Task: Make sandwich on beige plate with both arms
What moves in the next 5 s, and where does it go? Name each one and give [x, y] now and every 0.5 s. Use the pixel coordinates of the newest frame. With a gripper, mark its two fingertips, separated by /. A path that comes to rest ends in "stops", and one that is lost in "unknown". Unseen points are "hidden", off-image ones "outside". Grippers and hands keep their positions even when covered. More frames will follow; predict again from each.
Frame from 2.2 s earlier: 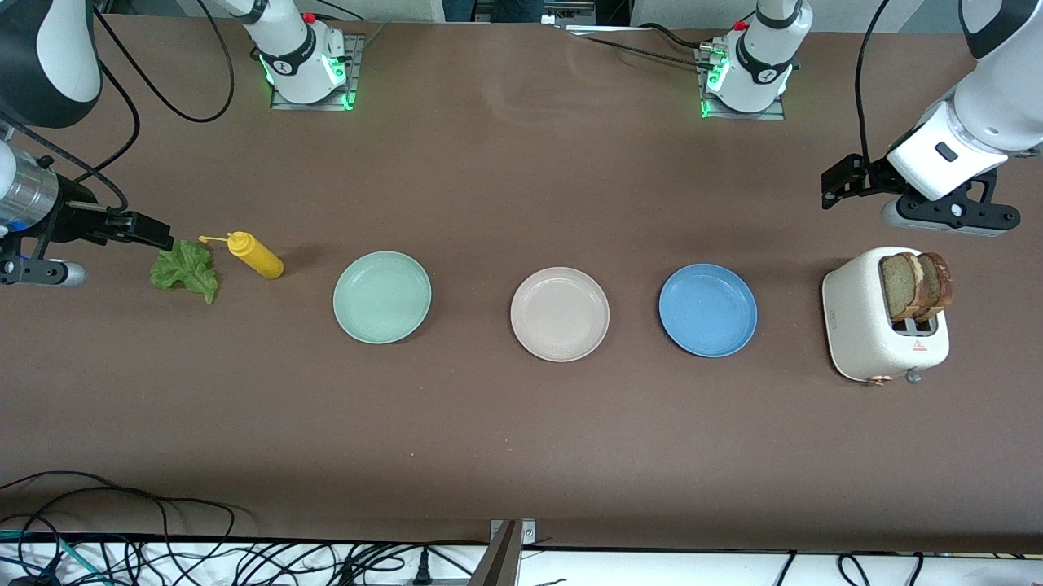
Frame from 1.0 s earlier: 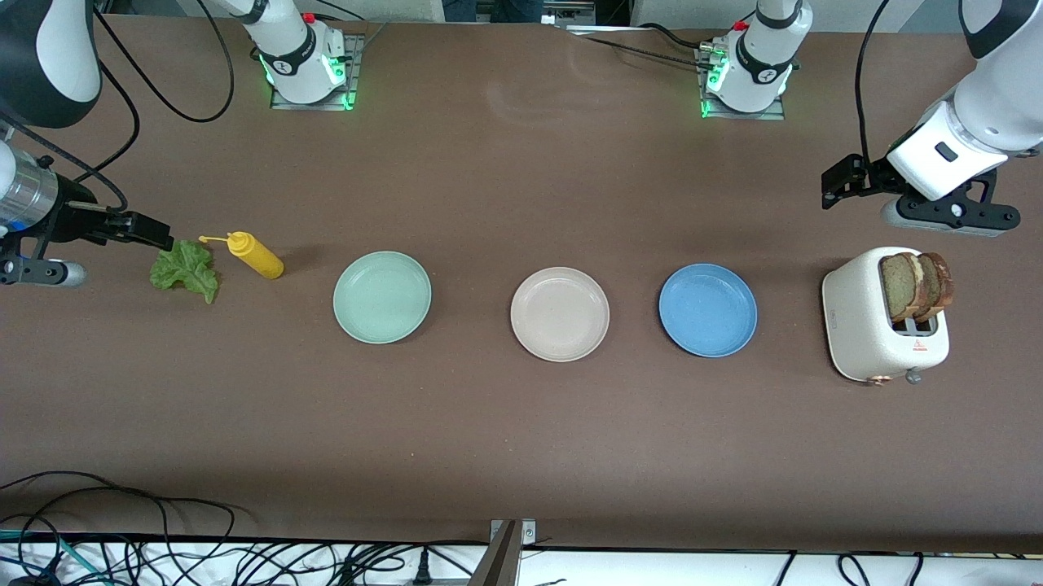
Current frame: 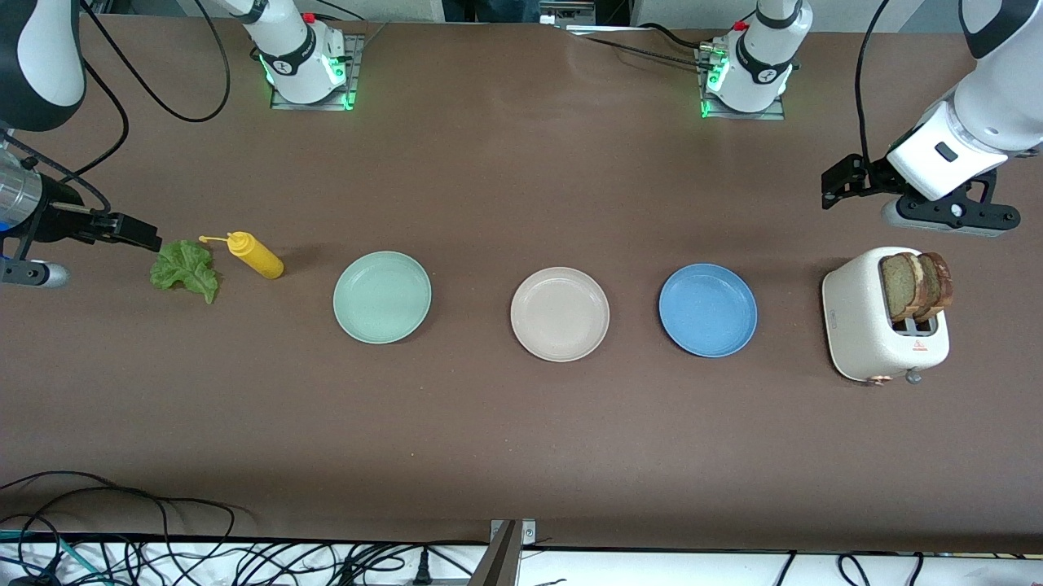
bread slice: [896, 290] [896, 290] [896, 290] [896, 290] [896, 290] [896, 290] [896, 290] [898, 288] [900, 286] [917, 270] [867, 259]
robot's left gripper: [827, 203]/[889, 210] [827, 203]/[889, 210] [827, 203]/[890, 211] [853, 234]/[913, 236] [877, 276]/[937, 277] [874, 292]/[930, 293] [873, 287]/[927, 289] [880, 283]/[906, 284] [902, 279]/[910, 279] [932, 257]/[939, 257] [879, 246]/[885, 247]

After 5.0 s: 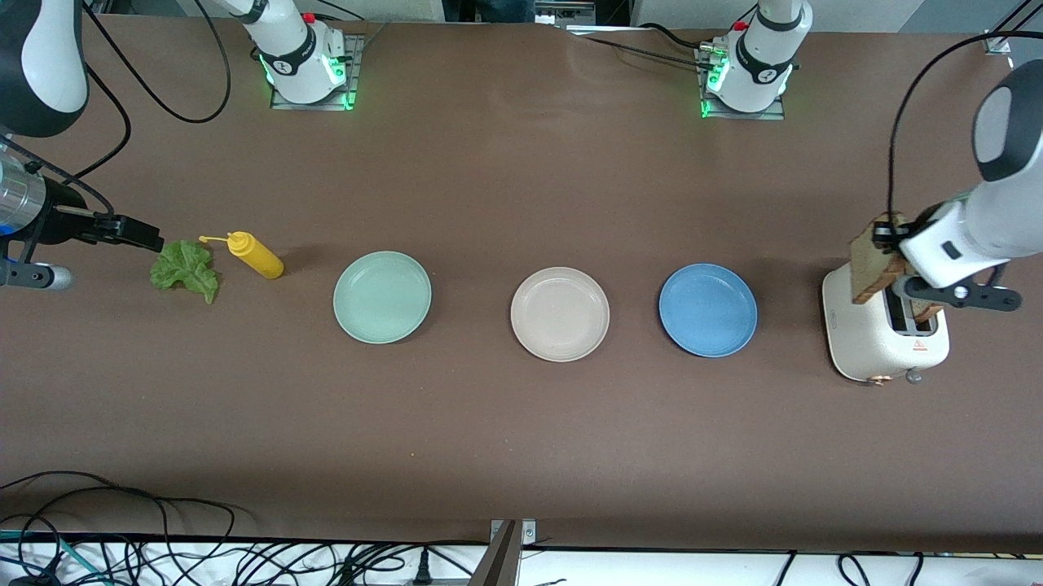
bread slice: [875, 259] [770, 255] [677, 273] [597, 296] [568, 311] stops
robot's left gripper: [888, 247]/[894, 247] [792, 241]/[797, 242] [684, 266]/[688, 267] [609, 292]/[612, 292] [584, 307]/[586, 309] [576, 306]/[588, 312] [619, 307]/[641, 319] [670, 290]/[705, 307] [742, 277]/[787, 296] [810, 251]/[868, 270] [833, 232]/[896, 250]
robot's right gripper: [98, 238]/[157, 246] [98, 238]/[157, 246] [98, 239]/[157, 246] [98, 239]/[157, 246] [98, 239]/[157, 246] [98, 239]/[157, 246] [99, 239]/[158, 246] [98, 241]/[157, 247] [87, 276]/[142, 270] [115, 295]/[159, 274] [144, 288]/[180, 261]

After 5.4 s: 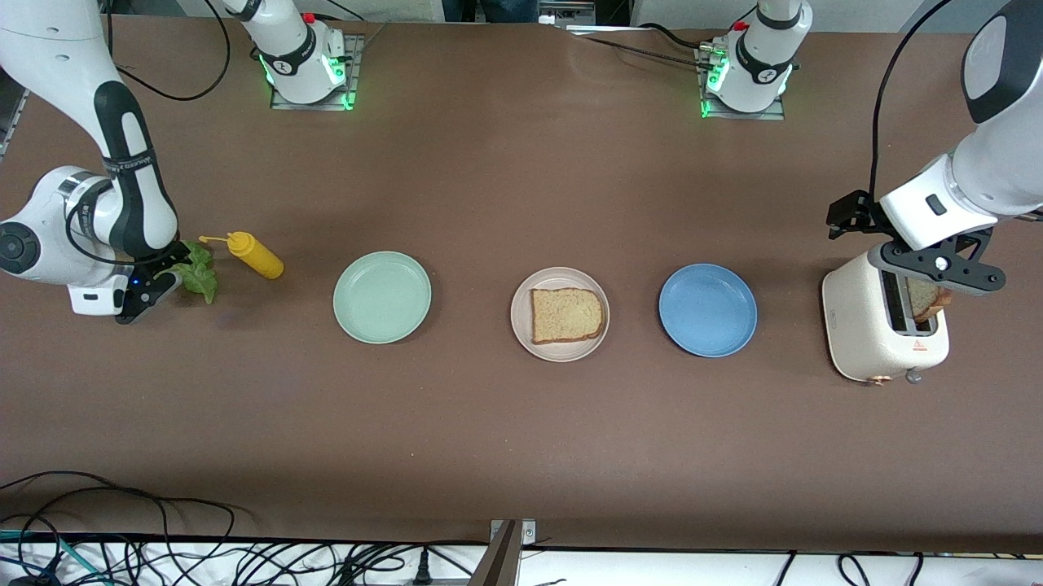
green lettuce leaf: [186, 270] [186, 271] [187, 272] [161, 280] [124, 269] [187, 256] [330, 255] [452, 287] [509, 299] [550, 306] [571, 310]
robot's left gripper: [834, 233]/[898, 250] [845, 237]/[910, 250] [852, 235]/[917, 240] [844, 227]/[910, 234] stops
robot's right gripper: [153, 290]/[186, 262] [162, 288]/[192, 263] [178, 281]/[183, 276] [155, 294]/[156, 294] [103, 283]/[104, 282] [165, 264]/[166, 263] [311, 264]/[312, 265] [441, 288]/[442, 288] [515, 310]/[515, 311] [546, 308]/[546, 309] [560, 305]/[560, 306]

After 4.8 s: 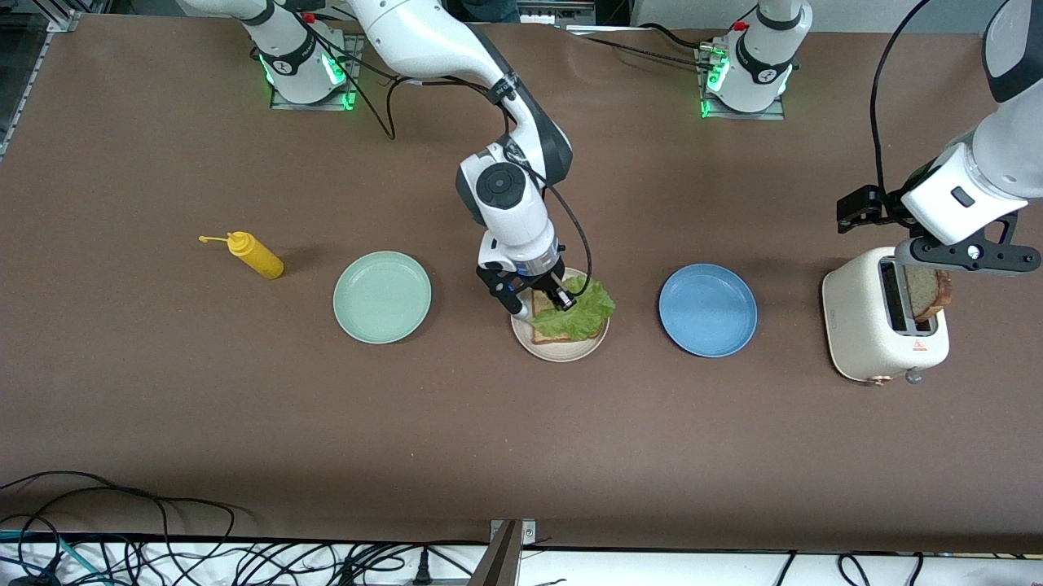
robot's left gripper: [843, 226]/[909, 233] [843, 226]/[909, 233] [843, 226]/[909, 233] [843, 226]/[908, 233] [843, 226]/[909, 233] [856, 229]/[922, 234] [868, 240]/[931, 243] [852, 235]/[915, 241] [840, 213]/[907, 222] stops
robot's right gripper: [559, 304]/[560, 305] [558, 306]/[559, 307] [556, 308]/[556, 308] [553, 304]/[560, 310] [538, 292]/[565, 318] [433, 264]/[474, 295] [221, 249]/[275, 263] [111, 243]/[150, 230] [109, 241]/[125, 204] [174, 264]/[174, 222] [199, 273]/[198, 230]

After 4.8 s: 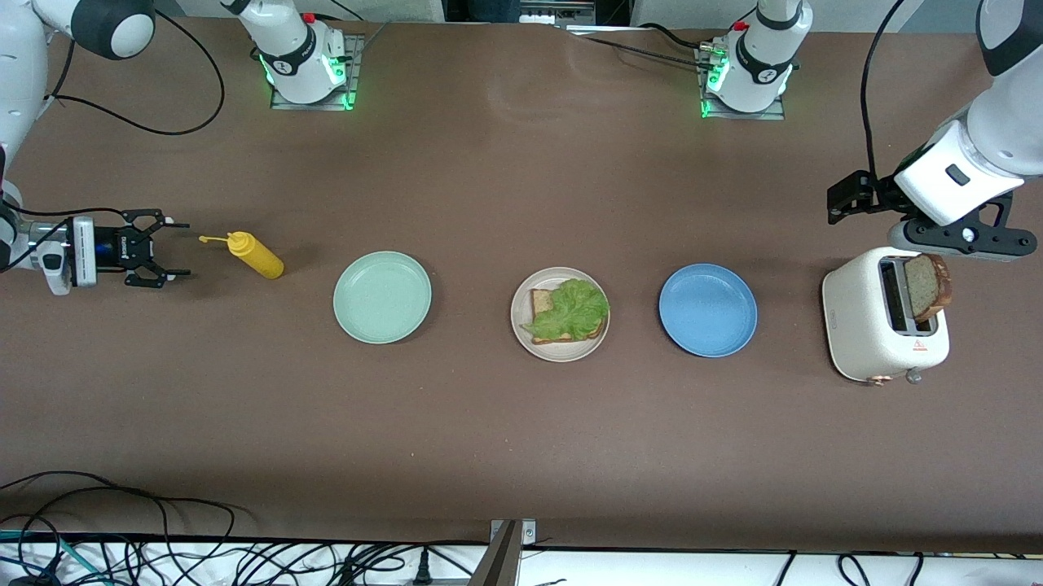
yellow mustard bottle: [254, 254] [254, 254] [254, 254] [264, 268] [283, 297] [309, 321] [346, 337] [419, 339] [460, 334] [474, 326] [487, 319]
robot's left gripper: [833, 217]/[899, 225] [837, 214]/[903, 221] [836, 213]/[902, 220] [836, 210]/[901, 217] [837, 210]/[902, 217] [836, 209]/[901, 216] [842, 194]/[909, 202] [863, 207]/[931, 212] [866, 212]/[934, 216] stops
robot's right gripper: [192, 269]/[190, 227] [217, 278]/[215, 236] [255, 284]/[251, 243] [273, 287]/[270, 250] [294, 292]/[293, 276] [326, 336]/[326, 322] [349, 350]/[350, 337] [415, 348]/[417, 335] [444, 349]/[447, 337] [461, 337]/[462, 327] [465, 333]/[464, 324]

